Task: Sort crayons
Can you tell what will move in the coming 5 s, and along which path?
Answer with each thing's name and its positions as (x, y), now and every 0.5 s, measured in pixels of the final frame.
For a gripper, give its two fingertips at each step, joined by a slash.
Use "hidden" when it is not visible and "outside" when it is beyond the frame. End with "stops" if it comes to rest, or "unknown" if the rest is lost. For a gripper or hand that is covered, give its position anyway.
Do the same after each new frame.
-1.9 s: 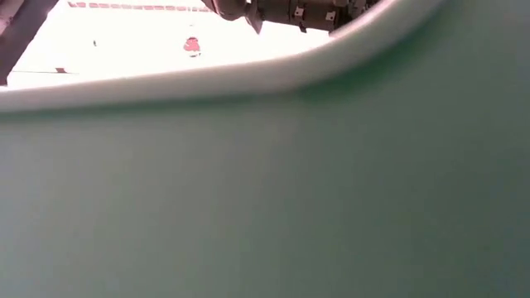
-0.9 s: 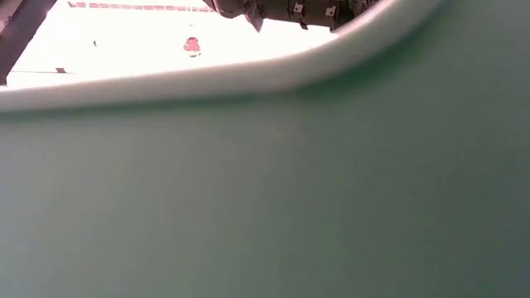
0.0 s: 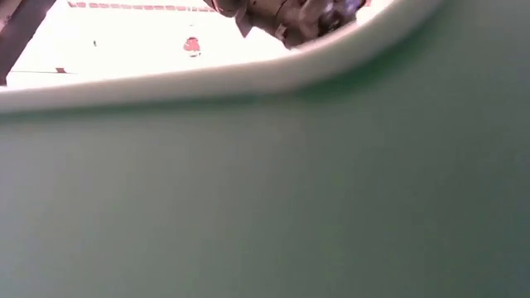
robot's left gripper: (396, 70)/(398, 64) (286, 149)/(270, 144) (209, 143)/(174, 142) (188, 95)/(162, 98) (156, 76)/(134, 83) (150, 81)/(135, 91) (143, 113)/(140, 117) (145, 160)/(141, 163) (147, 176)/(143, 178) (140, 191)/(136, 193) (142, 191)/(142, 191)
robot's right gripper: (409, 26)/(409, 26) (410, 106)/(410, 106) (477, 154)/(476, 154) (520, 168)/(515, 168) (524, 164)/(493, 160) (479, 138)/(458, 133) (421, 77)/(403, 83) (416, 17)/(391, 37) (421, 43)/(395, 59) (414, 31)/(389, 50) (408, 29)/(385, 48)

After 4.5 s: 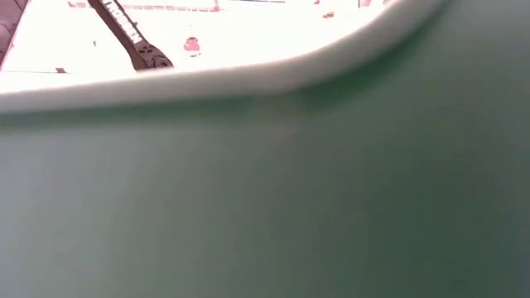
robot's left gripper: (140, 191)/(136, 193) (142, 191)/(142, 191) (173, 167)/(173, 167) (221, 116)/(221, 116) (248, 98)/(248, 98) (247, 135)/(238, 132) (197, 128)/(189, 128) (166, 156)/(160, 157) (151, 177)/(146, 179) (148, 188)/(143, 190) (152, 188)/(151, 189)
robot's right gripper: (414, 31)/(389, 50) (408, 29)/(385, 48) (418, 31)/(394, 52) (452, 20)/(429, 39) (447, 91)/(425, 94) (435, 65)/(416, 71) (448, 86)/(425, 87) (439, 209)/(420, 187) (399, 211)/(391, 190) (389, 208)/(383, 189) (386, 207)/(380, 188)

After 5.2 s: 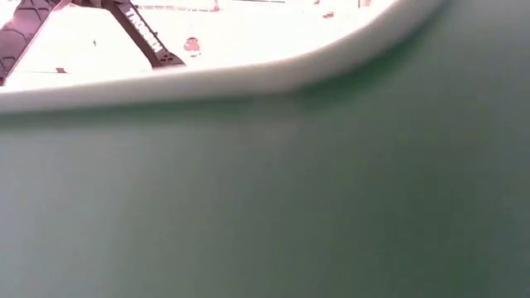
robot's left gripper: (149, 187)/(149, 187) (156, 171)/(156, 171) (222, 127)/(222, 127) (253, 101)/(253, 101) (261, 103)/(258, 101) (261, 115)/(254, 111) (168, 119)/(160, 117) (127, 145)/(114, 145) (105, 170)/(93, 171) (114, 179)/(103, 180) (114, 186)/(107, 186)
robot's right gripper: (387, 207)/(380, 188) (390, 207)/(383, 188) (409, 209)/(397, 189) (408, 208)/(396, 188) (409, 208)/(397, 188) (409, 208)/(397, 188) (413, 208)/(400, 188) (412, 208)/(399, 188) (409, 206)/(396, 186) stops

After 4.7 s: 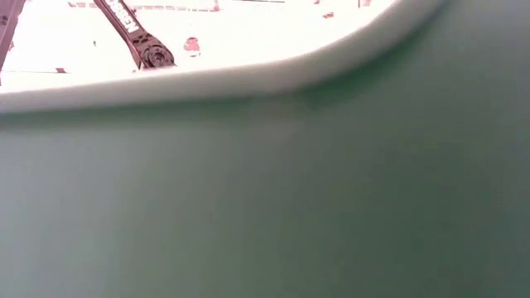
pink crayon: hidden hidden hidden hidden hidden hidden (301, 18) (326, 8) (322, 9) (320, 10) hidden
robot's left gripper: (114, 181)/(103, 182) (107, 191)/(103, 192) (111, 189)/(111, 189) (139, 168)/(139, 168) (212, 113)/(212, 113) (266, 51)/(266, 51) (307, 2)/(307, 2) outside outside outside outside
robot's right gripper: (408, 205)/(395, 186) (407, 204)/(395, 185) (402, 203)/(391, 185) (403, 204)/(391, 185) (410, 209)/(396, 188) (460, 221)/(449, 201) (472, 153)/(469, 144) (433, 38)/(433, 45) (348, 15)/(352, 23) (311, 9)/(314, 20) (313, 12)/(313, 13)

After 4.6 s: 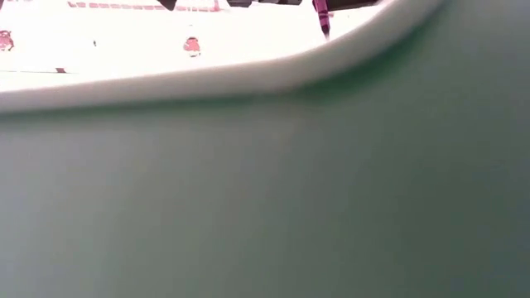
robot's left gripper: outside outside (314, 23)/(303, 23) (276, 63)/(249, 59) (267, 34)/(233, 28) (240, 30)/(196, 20) (250, 58)/(215, 51) (279, 82)/(275, 91) (237, 73)/(242, 79) (190, 126)/(194, 132) (163, 162)/(171, 166)
robot's right gripper: (312, 10)/(314, 19) (311, 14)/(311, 14) (334, 77)/(334, 77) (459, 126)/(459, 126) (519, 132)/(519, 132) outside/(528, 153) outside/(505, 150) (463, 122)/(451, 117) (406, 80)/(393, 90) (420, 103)/(402, 112) (429, 159)/(409, 160)

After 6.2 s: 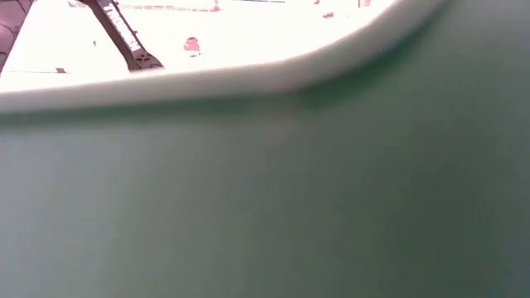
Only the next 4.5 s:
robot's left gripper: (166, 186)/(178, 186) (164, 188)/(176, 188) (167, 191)/(168, 191) (176, 187)/(176, 187) (206, 150)/(206, 150) (234, 112)/(234, 112) (241, 101)/(241, 101) (246, 100)/(246, 100) (250, 144)/(251, 143) (248, 134)/(249, 131)
robot's right gripper: (439, 144)/(413, 146) (445, 142)/(417, 143) (440, 134)/(413, 137) (439, 131)/(412, 135) (439, 132)/(412, 136) (429, 131)/(405, 136) (429, 131)/(405, 136) (429, 130)/(406, 136) (435, 130)/(411, 136) (444, 128)/(417, 134)

